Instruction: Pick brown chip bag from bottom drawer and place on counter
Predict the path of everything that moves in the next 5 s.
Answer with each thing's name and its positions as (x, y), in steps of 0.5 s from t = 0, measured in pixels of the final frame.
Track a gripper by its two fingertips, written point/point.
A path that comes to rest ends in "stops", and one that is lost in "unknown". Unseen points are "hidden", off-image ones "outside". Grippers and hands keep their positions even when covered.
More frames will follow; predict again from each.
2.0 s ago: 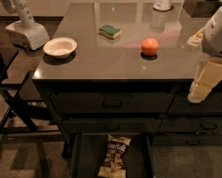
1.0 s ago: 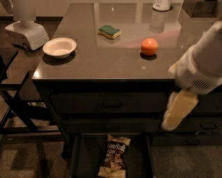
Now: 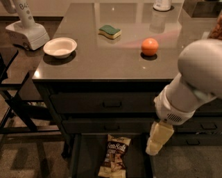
robot gripper with yellow fingers: (151, 152)/(155, 101) (144, 161)/(150, 114) (142, 164)/(148, 119) (138, 172)/(146, 131) (134, 177)/(143, 139) (133, 177)/(143, 140) (130, 176)/(139, 143) (127, 177)/(137, 145) (125, 177)/(134, 150) (117, 177)/(127, 152) (114, 177)/(124, 153)

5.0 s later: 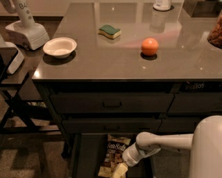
robot gripper with yellow fingers: (114, 177)/(124, 153) (113, 177)/(123, 153) (113, 171)/(123, 148) (113, 164)/(123, 143) (112, 162)/(123, 142) (112, 160)/(122, 141) (111, 159)/(122, 139) (113, 158)/(122, 139) (113, 157)/(123, 138) (114, 159)/(123, 140) (114, 161)/(122, 142)

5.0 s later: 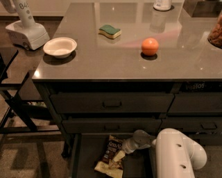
brown chip bag: (113, 157) (113, 157) (113, 156) (113, 156) (113, 156) (113, 156) (113, 156) (113, 157) (114, 159) (115, 159) (117, 160)
robot gripper with yellow fingers: (114, 161)/(122, 142) (114, 160)/(121, 143) (113, 159)/(120, 145) (113, 159)/(119, 146) (113, 159)/(119, 148) (114, 157)/(118, 148) (114, 156)/(118, 149) (115, 156)/(118, 149) (116, 157)/(119, 150) (117, 158)/(121, 150) (119, 157)/(122, 149)

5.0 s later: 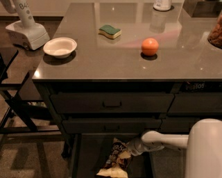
brown chip bag: (117, 160) (119, 161) (119, 161) (120, 161) (120, 161) (119, 161) (118, 161) (113, 161) (109, 159) (104, 157) (103, 156)
robot gripper with yellow fingers: (119, 157)/(122, 149) (121, 155)/(124, 147) (121, 155)/(124, 147) (122, 154)/(125, 146) (121, 153)/(124, 145) (120, 152)/(123, 144) (119, 153)/(122, 145) (116, 152)/(119, 143) (111, 149)/(114, 140) (106, 145)/(110, 136) (104, 144)/(108, 135)

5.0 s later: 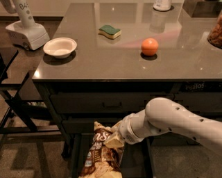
brown chip bag: (103, 156) (99, 152) (97, 148) (96, 144) (95, 141) (98, 126) (101, 112) (99, 110) (101, 101) (105, 89) (104, 81)
robot gripper with yellow fingers: (104, 144)/(108, 135) (101, 138)/(105, 128) (99, 132)/(103, 122) (97, 127)/(101, 117) (95, 122)/(100, 111) (98, 106)/(102, 95) (101, 90)/(105, 79) (100, 88)/(104, 77) (103, 80)/(106, 69) (105, 68)/(108, 59) (105, 62)/(108, 53)

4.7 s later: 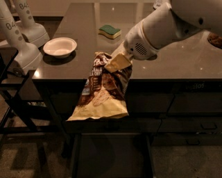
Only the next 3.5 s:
brown chip bag: (104, 89) (103, 77) (105, 68) (107, 62) (107, 57) (106, 54) (106, 53) (106, 52)
robot gripper with yellow fingers: (105, 68)/(108, 59) (104, 58)/(108, 50) (106, 51)/(109, 43) (108, 46)/(111, 38) (107, 41)/(110, 34) (106, 39)/(109, 32) (106, 38)/(109, 31) (108, 37)/(110, 30)

